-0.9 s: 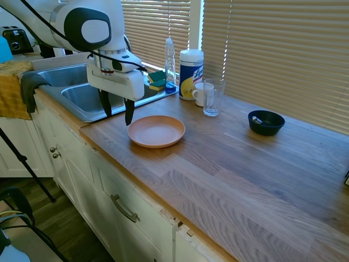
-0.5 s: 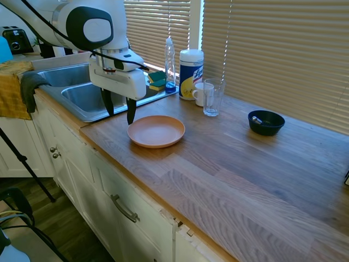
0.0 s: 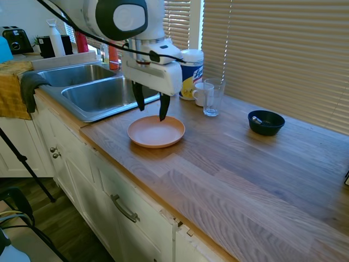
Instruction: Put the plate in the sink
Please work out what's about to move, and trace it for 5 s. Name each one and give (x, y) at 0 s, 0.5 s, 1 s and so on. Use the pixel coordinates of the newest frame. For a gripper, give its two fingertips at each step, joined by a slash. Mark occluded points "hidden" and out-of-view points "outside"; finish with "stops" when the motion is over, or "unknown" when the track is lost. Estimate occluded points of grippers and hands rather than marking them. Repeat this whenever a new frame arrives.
orange plate: (156, 132) (156, 132) (156, 132) (156, 132) (155, 132) (151, 130) (150, 129) (149, 127) (142, 112) (130, 94) (114, 82)
gripper: (162, 117)/(143, 108) (187, 127)/(166, 118) (194, 137)/(173, 128) (189, 139)/(167, 130) (184, 138)/(163, 130) (179, 137)/(167, 132) (176, 134)/(172, 132) (173, 133)/(173, 133) (166, 115)/(166, 115) (151, 95)/(151, 95) (134, 79)/(134, 79)

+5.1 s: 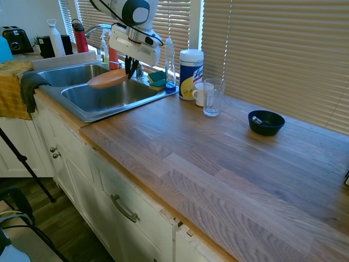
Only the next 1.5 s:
orange plate: (109, 79) (102, 94) hidden hidden
gripper: (130, 77)/(130, 77) (120, 88)/(120, 88) (123, 107)/(123, 107) (126, 109)/(124, 109)

